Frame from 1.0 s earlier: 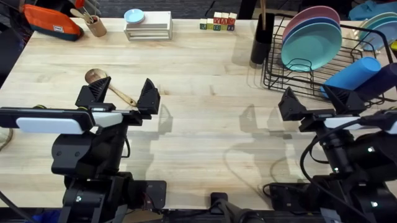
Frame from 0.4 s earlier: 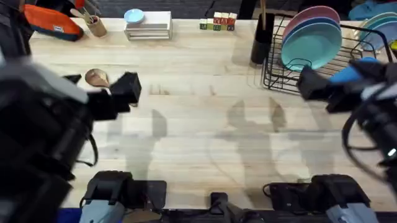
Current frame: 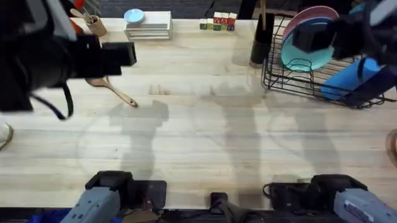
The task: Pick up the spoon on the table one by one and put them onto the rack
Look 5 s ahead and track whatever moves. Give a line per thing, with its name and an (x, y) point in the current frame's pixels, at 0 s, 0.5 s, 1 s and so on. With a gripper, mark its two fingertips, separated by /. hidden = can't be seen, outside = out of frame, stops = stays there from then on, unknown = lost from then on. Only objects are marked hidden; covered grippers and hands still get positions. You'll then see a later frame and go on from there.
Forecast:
wooden spoon: (110, 87) (110, 87) (110, 87) (110, 87) (110, 87) (110, 86) (119, 82) (130, 77) hidden hidden hidden
robot's left gripper: (74, 51)/(119, 50) (78, 52)/(121, 51) (50, 86)/(82, 62) (80, 86)/(105, 68) (98, 97)/(119, 81) (110, 89)/(117, 83) (114, 85)/(114, 85) (147, 46)/(147, 46) outside outside outside
robot's right gripper: (299, 24)/(338, 15) (291, 14)/(327, 6) (293, 8)/outside stops

